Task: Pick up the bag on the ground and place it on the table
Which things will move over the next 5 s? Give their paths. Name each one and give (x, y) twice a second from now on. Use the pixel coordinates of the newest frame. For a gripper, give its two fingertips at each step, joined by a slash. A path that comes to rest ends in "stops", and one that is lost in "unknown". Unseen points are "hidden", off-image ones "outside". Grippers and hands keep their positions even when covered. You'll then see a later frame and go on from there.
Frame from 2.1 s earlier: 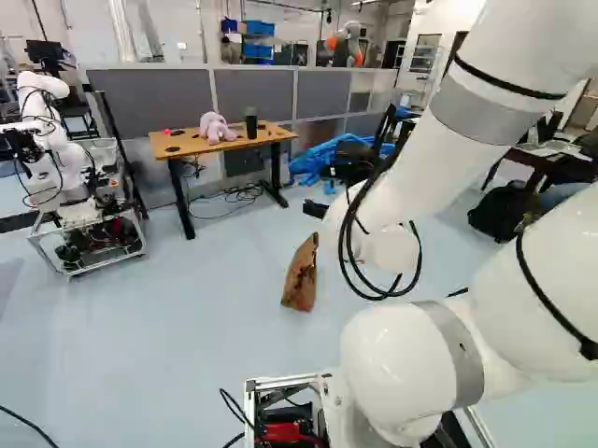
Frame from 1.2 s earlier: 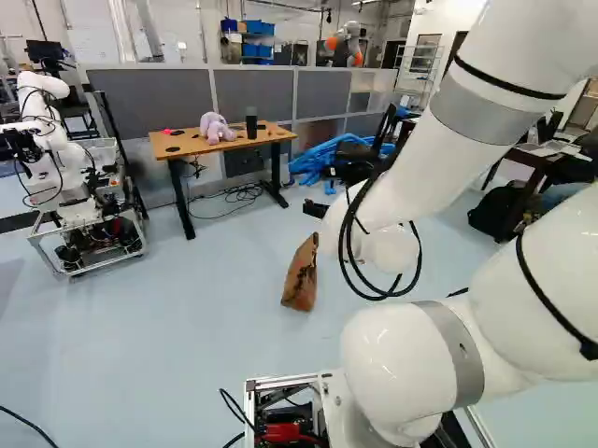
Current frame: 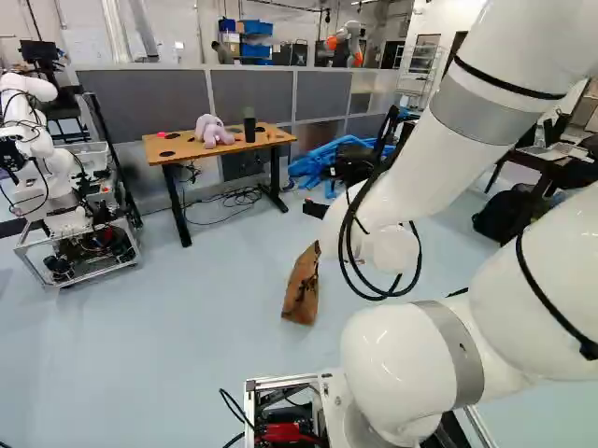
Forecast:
brown paper bag: (302, 286) (305, 296) (309, 307) stops
robot's right gripper: (309, 201)/(350, 200) (309, 201)/(350, 200) (309, 201)/(350, 199) (310, 200)/(349, 200) (312, 200)/(350, 202) (313, 201)/(349, 206) (312, 207)/(346, 212) (312, 212)/(344, 218) (313, 223)/(345, 230) (313, 235)/(344, 243) (312, 242)/(343, 250)

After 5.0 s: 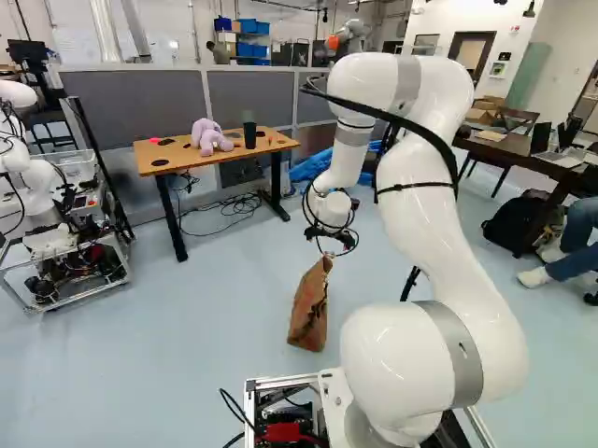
robot's right gripper: (312, 242)/(343, 250) (311, 248)/(341, 255) (311, 254)/(340, 261) (310, 260)/(339, 267) (309, 266)/(338, 272) (309, 271)/(337, 278) (308, 277)/(336, 283) (308, 282)/(335, 288) (307, 287)/(334, 293) stops

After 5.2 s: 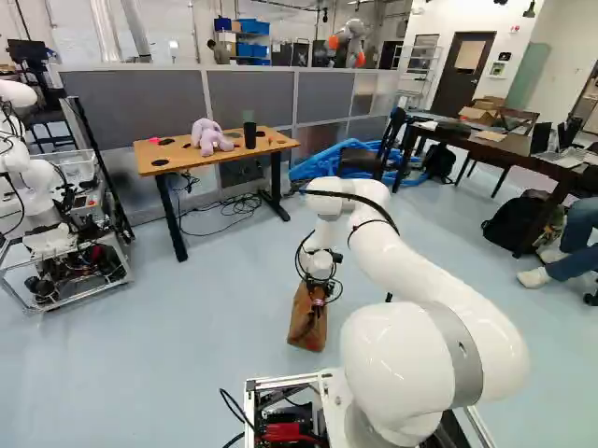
brown paper bag: (309, 310) (309, 314) (314, 315) (315, 310) (316, 306) (317, 301) (317, 298) (316, 297) (315, 293) (314, 288) (312, 281)
robot's right gripper: (310, 293)/(329, 297) (319, 296)/(320, 296) (319, 292)/(320, 293) (320, 288)/(321, 288) (321, 283)/(322, 283) (322, 278)/(323, 278) (322, 274)/(323, 275) (322, 274)/(322, 274) (321, 270)/(321, 270) (319, 264)/(320, 264) (317, 256)/(318, 257)

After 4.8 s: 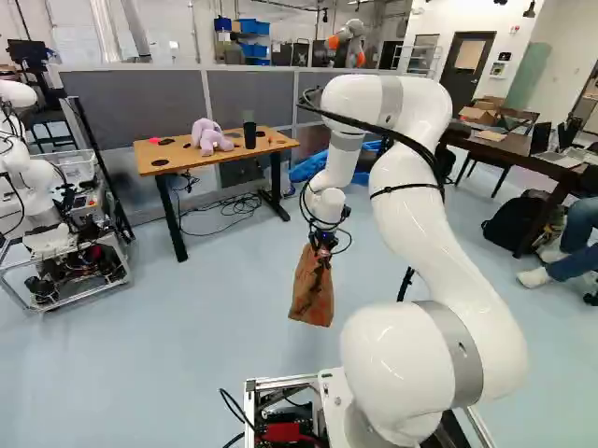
brown paper bag: (313, 285) (310, 277) (309, 268) (307, 260) (305, 252) (305, 244) (304, 234) (304, 225) (305, 215) (306, 206) (308, 200)
robot's right gripper: (318, 260)/(319, 260) (316, 252)/(317, 252) (315, 244)/(316, 244) (313, 236)/(314, 236) (311, 228)/(312, 228) (310, 221)/(311, 221) (310, 211)/(311, 211) (310, 202)/(311, 202) (310, 192)/(311, 193) (310, 184)/(311, 185) (309, 180)/(311, 180)

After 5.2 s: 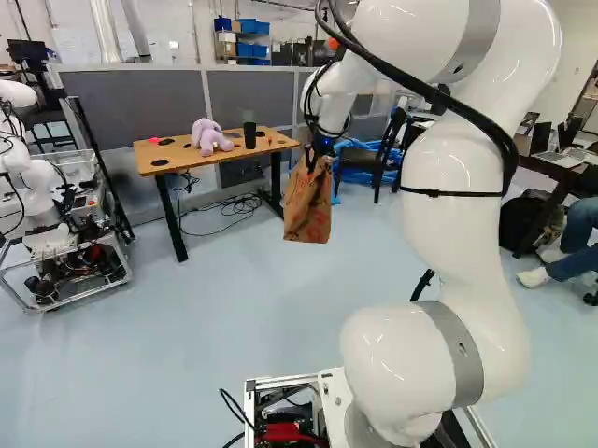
brown paper bag: (308, 198) (312, 193) (316, 187) (320, 181) (323, 171) (323, 161) (323, 151) (322, 142) (323, 131) (323, 121) (323, 118)
robot's right gripper: (310, 179)/(311, 179) (311, 174)/(312, 174) (313, 169)/(314, 169) (316, 162)/(317, 162) (319, 153)/(320, 153) (319, 142)/(320, 142) (319, 131)/(320, 131) (319, 122)/(321, 122) (320, 111)/(321, 111) (321, 101)/(322, 101) (321, 97)/(322, 97)

